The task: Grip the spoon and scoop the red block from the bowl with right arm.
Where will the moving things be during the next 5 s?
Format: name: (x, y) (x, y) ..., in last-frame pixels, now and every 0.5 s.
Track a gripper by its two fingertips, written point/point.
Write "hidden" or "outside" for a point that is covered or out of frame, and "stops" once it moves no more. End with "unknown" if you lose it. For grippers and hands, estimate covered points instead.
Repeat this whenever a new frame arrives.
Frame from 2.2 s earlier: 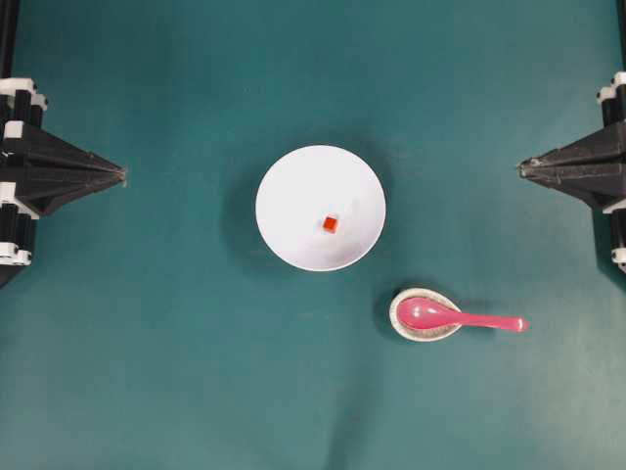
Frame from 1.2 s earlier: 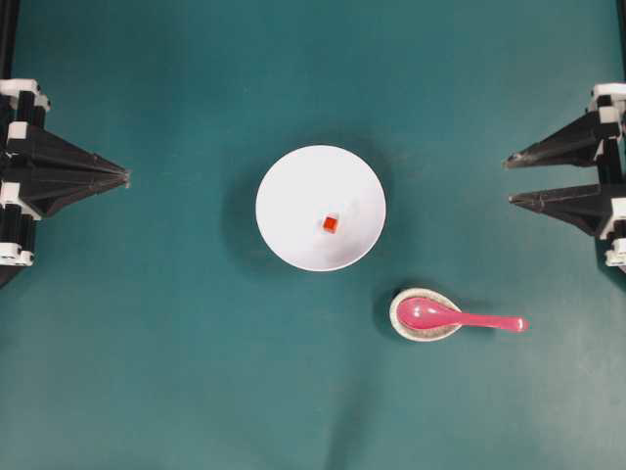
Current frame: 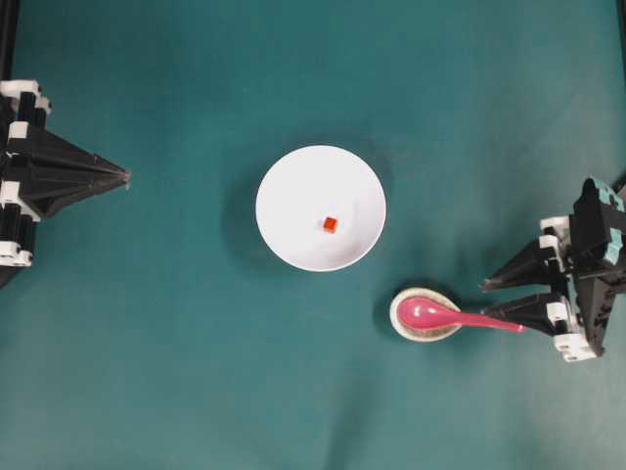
pink spoon: (454, 316) (454, 316) (454, 316) (453, 316) (453, 316) (451, 315) (452, 316) (449, 313) (446, 314) (444, 325) (398, 294)
robot's right gripper: (490, 328)/(486, 278) (497, 344)/(495, 295) (498, 351)/(496, 302) (497, 350)/(494, 299) (491, 337)/(489, 285) (489, 339)/(487, 288) (492, 339)/(490, 294) (492, 334)/(490, 299) (489, 342)/(486, 309) (495, 353)/(489, 319) (458, 327)/(456, 298)

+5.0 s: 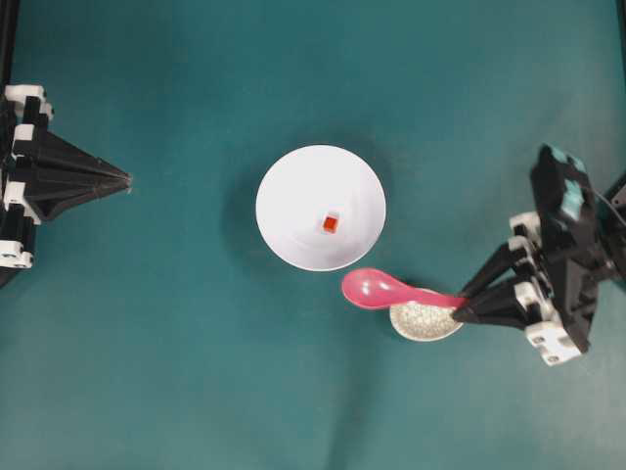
pink spoon: (397, 294) (394, 254) (432, 273) (460, 300) (461, 308) (460, 315) (457, 315) stops
robot's right gripper: (458, 327)/(456, 298) (440, 282)/(442, 260) (473, 300)/(474, 279) (508, 326)/(511, 305) (496, 324)/(500, 298) (503, 338)/(505, 296) (520, 348)/(509, 293) (505, 357)/(489, 300) (495, 352)/(492, 298) (492, 353)/(490, 300) (490, 341)/(489, 308)

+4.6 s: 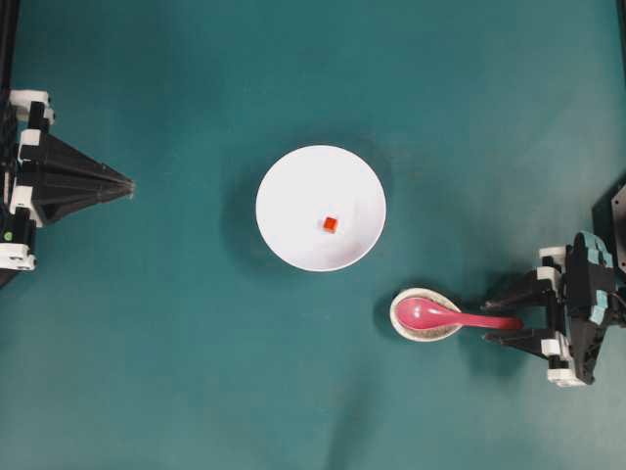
pink spoon: (453, 316) (452, 315) (450, 314) (434, 273) (411, 222) (380, 198) (366, 186) (367, 209) (369, 221) (367, 219) (355, 216)
small red block: (331, 224) (331, 224) (331, 224) (331, 224) (331, 224) (331, 224) (331, 224) (331, 224) (331, 224) (331, 224) (319, 219)
robot's right gripper: (491, 352)/(489, 300) (490, 341)/(489, 308) (492, 342)/(490, 309) (497, 330)/(491, 294) (468, 250)/(465, 215) (422, 201)/(420, 168) (401, 198)/(410, 170) (399, 234)/(408, 203) (381, 231)/(390, 201) (389, 227)/(397, 197) (379, 226)/(387, 196)

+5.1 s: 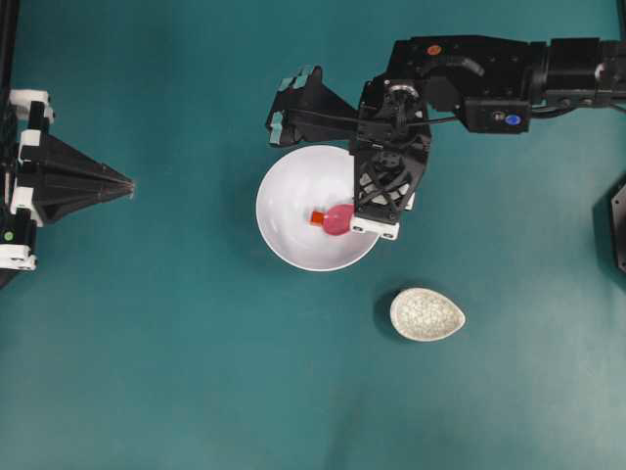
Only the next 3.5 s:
pink spoon: (353, 215) (325, 205) (324, 206) (324, 207) (334, 202) (338, 189) (339, 174) (337, 170)
small red block: (317, 218) (283, 206) (287, 207) (291, 207) (303, 199) (306, 184) (306, 168) (304, 163)
robot's right gripper: (375, 226)/(383, 196) (346, 218)/(355, 189) (338, 216)/(348, 187) (345, 222)/(354, 193) (359, 222)/(371, 195) (365, 218)/(377, 191) (387, 203)/(395, 174) (387, 198)/(396, 169)

